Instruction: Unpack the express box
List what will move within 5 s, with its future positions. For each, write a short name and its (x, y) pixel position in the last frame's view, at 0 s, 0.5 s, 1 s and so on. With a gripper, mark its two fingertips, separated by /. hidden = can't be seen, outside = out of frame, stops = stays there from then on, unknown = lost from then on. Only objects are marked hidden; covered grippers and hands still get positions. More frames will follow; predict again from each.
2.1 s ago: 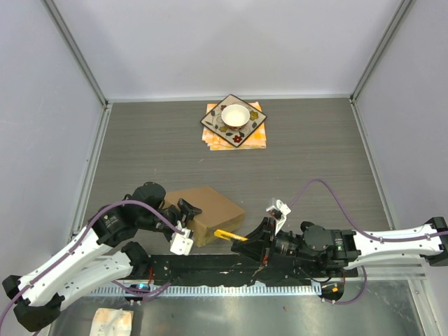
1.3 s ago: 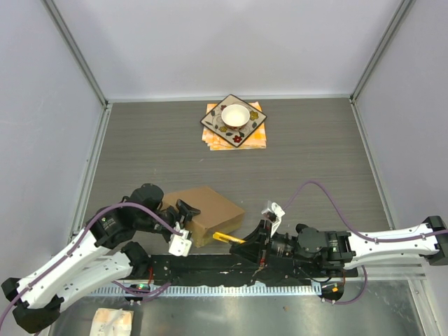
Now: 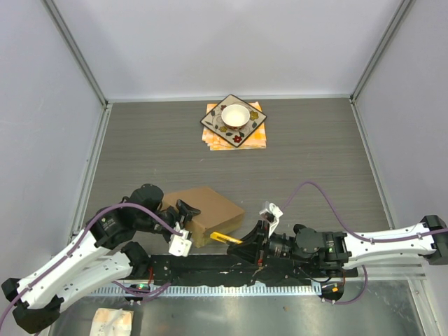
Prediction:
brown cardboard box: (204, 214) (200, 210) (198, 207) (196, 207) (193, 203) (199, 200) (205, 200) (204, 193) (204, 187) stops
yellow utility knife: (232, 241) (229, 240) (227, 239) (220, 241) (215, 242) (227, 242) (243, 234) (253, 228) (253, 228) (246, 225) (231, 219)
robot's left gripper: (200, 214)/(193, 232) (197, 211)/(190, 228) (197, 211)/(188, 225) (195, 210)/(186, 224) (193, 206)/(185, 221) (198, 196)/(191, 213) (207, 193)/(202, 213) (205, 182)/(205, 201) (205, 176)/(205, 204) (211, 152)/(213, 184) (215, 180)/(208, 215)
robot's right gripper: (227, 249)/(228, 247) (223, 250)/(224, 248) (223, 249)/(224, 247) (219, 252)/(220, 250) (215, 252)/(217, 250) (215, 255)/(216, 254) (233, 249)/(234, 247) (252, 241)/(254, 239) (251, 240)/(253, 239) (247, 239)/(249, 237) (228, 232)/(229, 230)

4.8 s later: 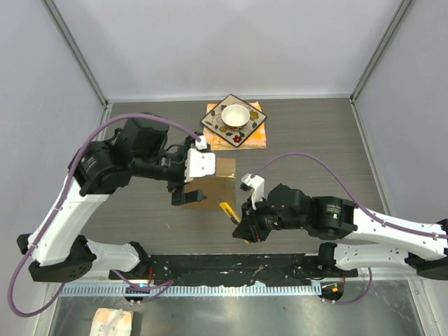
yellow utility knife: (235, 223) (226, 215) (226, 211) (231, 177) (237, 144) (236, 152) (234, 159) (231, 158) (228, 157) (227, 156) (225, 154)
robot's left gripper: (209, 162)/(208, 198) (217, 190)/(210, 219) (213, 209)/(212, 209) (216, 188)/(216, 189) (221, 142)/(221, 142) (210, 160)/(209, 161) (210, 165)/(210, 165) (207, 169)/(207, 169) (206, 169)/(206, 170) (200, 163)/(200, 164) (199, 163)/(199, 163)
robot's right gripper: (234, 234)/(236, 232) (227, 228)/(228, 225) (227, 229)/(229, 225) (245, 201)/(259, 173) (241, 192)/(256, 166) (217, 177)/(234, 147) (204, 171)/(220, 141) (201, 160)/(208, 144) (202, 163)/(209, 147) (223, 171)/(234, 141) (196, 168)/(200, 148)

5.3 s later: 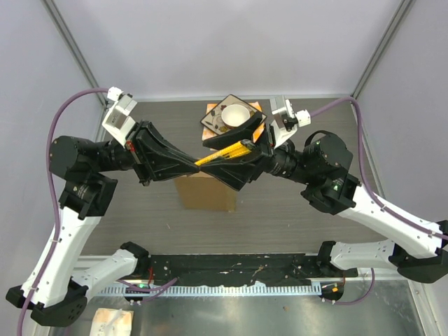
brown cardboard box: (205, 185) (205, 185) (205, 185) (205, 185) (205, 185) (205, 185) (205, 187) (206, 210) (202, 215) (197, 217) (196, 217)
yellow utility knife: (224, 153) (224, 151) (240, 155) (269, 164) (277, 172) (276, 178) (277, 183) (271, 180) (254, 181) (235, 184) (236, 191)
robot's left gripper: (199, 166)/(199, 166) (200, 165)/(200, 166) (201, 164)/(201, 165) (192, 149)/(198, 184) (198, 156)/(199, 186) (205, 158)/(203, 187) (209, 167)/(206, 187) (206, 184)/(209, 198) (190, 190)/(197, 200) (191, 192)/(194, 203) (190, 192)/(194, 203)
robot's right gripper: (201, 165)/(204, 141) (197, 163)/(198, 147) (198, 156)/(198, 151) (238, 162)/(240, 157) (256, 169)/(258, 165) (257, 176)/(259, 172) (257, 182)/(259, 178) (252, 179)/(255, 175) (235, 175)/(238, 171) (213, 182)/(216, 177) (215, 186)/(218, 181)

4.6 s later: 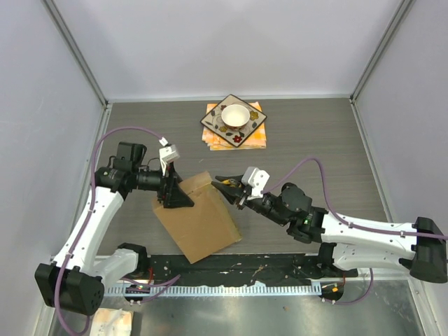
brown cardboard box: (197, 217) (196, 216) (196, 216) (196, 216) (196, 216) (196, 220) (195, 226) (194, 236) (191, 237) (181, 222) (172, 209)
yellow utility knife: (232, 184) (237, 192) (235, 195) (233, 196) (232, 198) (233, 202) (233, 210) (231, 220) (233, 233) stops
robot's left gripper: (191, 192)/(194, 203) (189, 191)/(193, 203) (189, 191)/(192, 202) (189, 192)/(192, 204) (188, 192)/(191, 203) (188, 193)/(191, 204) (186, 196)/(192, 205) (183, 200)/(190, 208) (179, 195)/(188, 202) (169, 181)/(177, 196) (171, 189)/(177, 204)
robot's right gripper: (212, 182)/(215, 177) (216, 189)/(219, 184) (217, 191)/(220, 186) (214, 189)/(217, 185) (215, 192)/(218, 187) (216, 201)/(219, 196) (217, 210)/(221, 206) (218, 218)/(222, 215) (226, 240)/(229, 237) (232, 238)/(234, 235) (230, 232)/(233, 229)

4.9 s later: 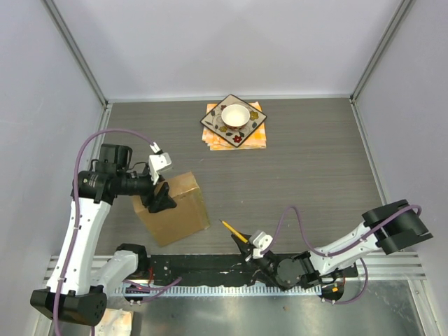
brown cardboard box: (171, 209) (172, 209) (172, 210) (172, 210) (172, 210) (172, 210) (172, 209) (170, 206) (168, 200) (168, 196) (172, 194)
yellow utility knife: (237, 234) (229, 230) (224, 227) (225, 225) (226, 224) (227, 224) (225, 223) (221, 220) (216, 216) (214, 213) (215, 211)
robot's left gripper: (170, 188)/(177, 204) (171, 190)/(177, 206) (172, 190)/(178, 205) (172, 190)/(178, 205) (172, 190)/(178, 206) (172, 190)/(179, 206) (172, 190)/(179, 205) (172, 189)/(178, 204) (171, 185)/(177, 201) (173, 182)/(178, 199) (179, 177)/(181, 194)
robot's right gripper: (232, 234)/(235, 231) (218, 228)/(221, 226) (218, 227)/(220, 225) (219, 224)/(222, 222) (222, 226)/(224, 223) (223, 227)/(225, 225) (220, 225)/(223, 222) (218, 222)/(220, 219) (211, 217)/(214, 214) (214, 219)/(216, 217) (215, 214)/(218, 212)

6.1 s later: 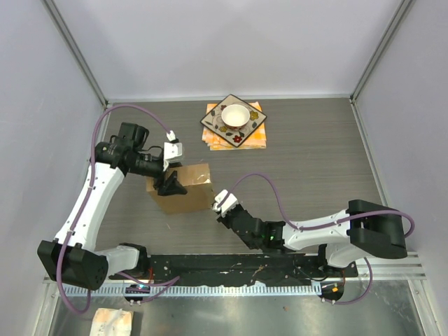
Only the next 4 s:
brown cardboard box: (181, 189) (182, 192) (183, 196) (187, 213) (190, 224) (191, 221) (191, 219) (194, 214) (195, 213)
yellow utility knife: (218, 208) (217, 206) (215, 201) (240, 237) (258, 264) (258, 264) (258, 264) hidden (258, 263)
robot's left gripper: (188, 176)/(188, 193) (188, 178)/(189, 194) (188, 179)/(190, 193) (191, 195)/(194, 204) (188, 194)/(193, 203) (186, 186)/(192, 194) (185, 185)/(189, 193) (188, 169)/(193, 185) (179, 162)/(184, 188)
robot's right gripper: (217, 202)/(219, 200) (218, 204)/(220, 202) (217, 206)/(219, 204) (201, 190)/(208, 184) (221, 190)/(229, 186) (237, 239)/(249, 228) (242, 271)/(258, 251) (247, 270)/(261, 250) (246, 259)/(251, 253)

